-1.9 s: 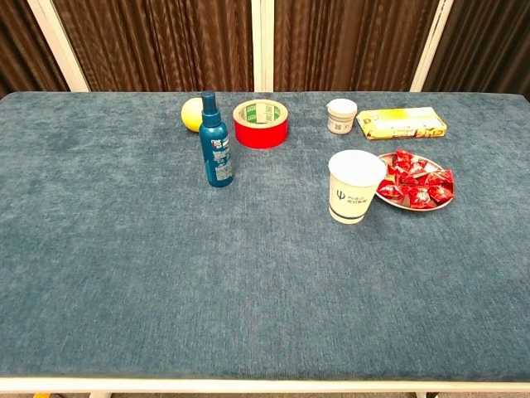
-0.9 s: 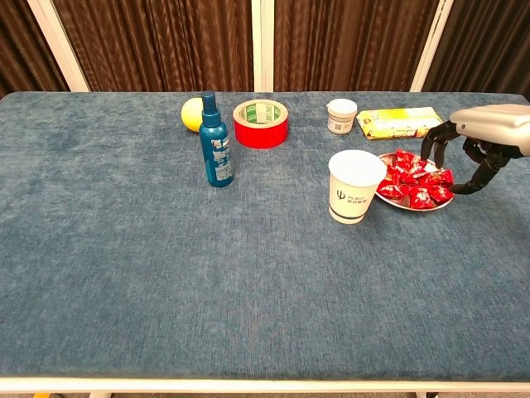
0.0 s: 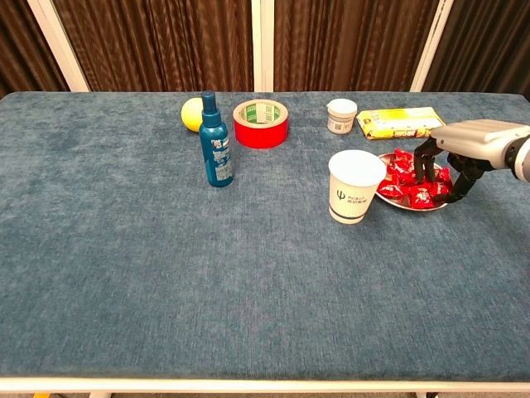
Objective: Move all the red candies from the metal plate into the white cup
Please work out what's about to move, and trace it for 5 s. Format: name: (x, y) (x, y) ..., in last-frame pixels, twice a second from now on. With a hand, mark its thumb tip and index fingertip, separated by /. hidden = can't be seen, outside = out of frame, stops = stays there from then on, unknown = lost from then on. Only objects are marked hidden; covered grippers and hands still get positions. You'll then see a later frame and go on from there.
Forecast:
red wrapped candy: (437, 191) (436, 177) (407, 132) hidden hidden hidden hidden hidden hidden hidden hidden
red wrapped candy: (403, 160) (403, 160) (403, 160) (403, 160) (403, 160) (404, 163) (404, 168) (403, 152) (376, 141) (355, 168) (353, 184)
red wrapped candy: (415, 168) (415, 168) (415, 168) (415, 168) (415, 168) (416, 169) (420, 173) (424, 177) stops
five-fingered robot hand: (433, 198)/(420, 180) (445, 187)/(427, 177) (398, 140)/(398, 130) (371, 142)/(357, 124) (397, 159)/(376, 131) (420, 176)/(401, 150) (411, 179)/(400, 162) (403, 159)/(398, 147) (377, 148)/(371, 135) (377, 159)/(352, 116) (409, 181)/(377, 136)

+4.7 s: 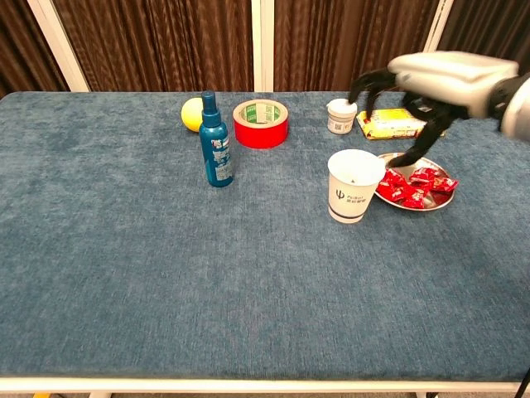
red wrapped candy: (395, 179) (395, 179) (398, 179) (412, 173) (410, 128) (346, 172) (349, 181) stops
red wrapped candy: (398, 193) (398, 193) (397, 195) (389, 206) (390, 208) (390, 208) (390, 208) (390, 208) (390, 208) (409, 182) (431, 119)
five-fingered robot hand: (388, 164)/(351, 101) (422, 192)/(395, 159) (404, 197)/(386, 168) (402, 181)/(400, 173) (403, 134)/(405, 127) (365, 149)/(369, 141) (421, 153)/(397, 112) (427, 210)/(407, 179) (398, 219)/(377, 192) (411, 190)/(417, 180) (433, 130)/(445, 119)

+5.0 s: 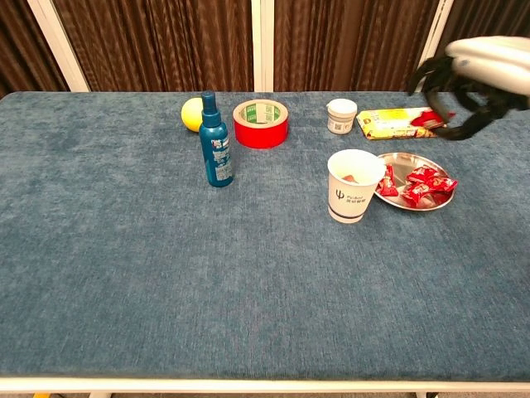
red wrapped candy: (431, 119) (370, 143) (364, 145) (353, 174) (350, 181) stops
red wrapped candy: (387, 182) (387, 182) (387, 182) (387, 182) (387, 182) (387, 182) (387, 182) (388, 182) (394, 174) (399, 146) (358, 117)
five-fingered robot hand: (433, 130)/(445, 119) (373, 151)/(386, 142) (365, 153)/(377, 144) (370, 163)/(341, 89) (436, 128)/(406, 32) (434, 170)/(403, 123) (404, 188)/(378, 152) (393, 194)/(373, 162) (388, 184)/(377, 165) (395, 154)/(386, 138) (354, 129)/(344, 106)

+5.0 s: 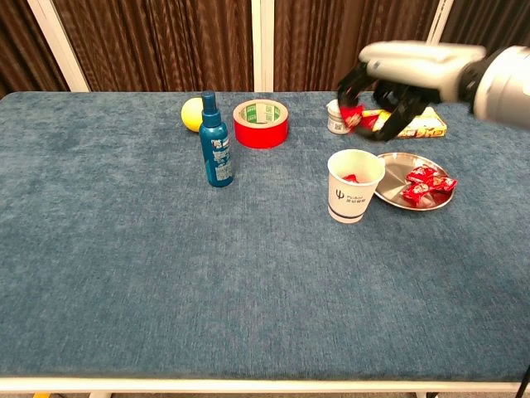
red wrapped candy: (358, 117) (354, 141) (349, 175) stops
red wrapped candy: (416, 192) (416, 192) (416, 192) (416, 192) (415, 192) (415, 192) (417, 183) (400, 148) (364, 161) (350, 167) (350, 167)
five-fingered robot hand: (354, 129)/(344, 106) (353, 150)/(343, 138) (358, 166)/(343, 156) (431, 164)/(404, 124) (432, 190)/(419, 168) (424, 198)/(413, 181) (420, 188)/(411, 174) (407, 154)/(396, 137) (385, 169)/(361, 138) (419, 167)/(393, 132) (439, 177)/(419, 150)

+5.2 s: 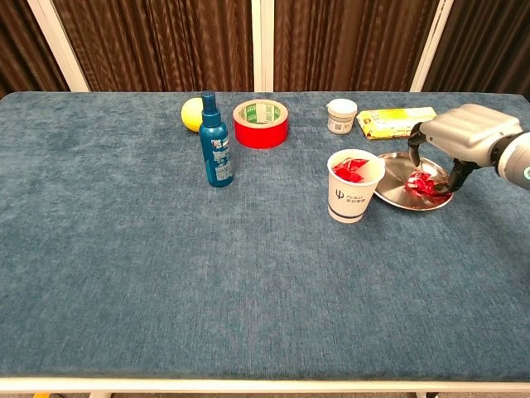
red wrapped candy: (419, 182) (417, 180) (413, 151) (366, 141) (360, 166) (361, 175) stops
red wrapped candy: (436, 188) (438, 187) (437, 187) (437, 187) (437, 187) (437, 187) (436, 187) (432, 187) (428, 185) (429, 180) (416, 150)
five-fingered robot hand: (435, 187)/(417, 165) (421, 188)/(410, 172) (417, 156)/(411, 143) (373, 148)/(364, 131) (403, 169)/(387, 148) (464, 174)/(437, 142) (453, 193)/(432, 168) (446, 192)/(432, 177) (439, 192)/(423, 174) (435, 188)/(422, 171) (421, 160)/(409, 142)

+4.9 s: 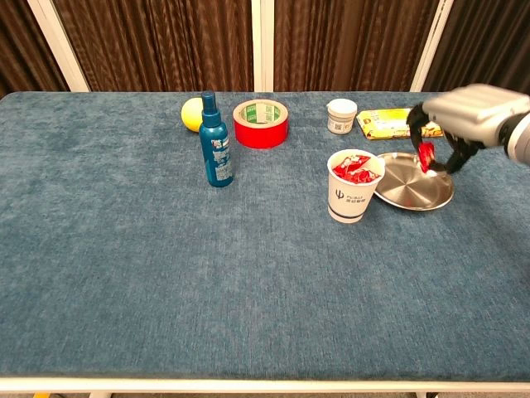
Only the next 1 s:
red wrapped candy: (426, 156) (378, 124) (359, 164)
five-fingered robot hand: (430, 166)/(418, 148) (384, 135)/(370, 119) (369, 159)/(342, 138)

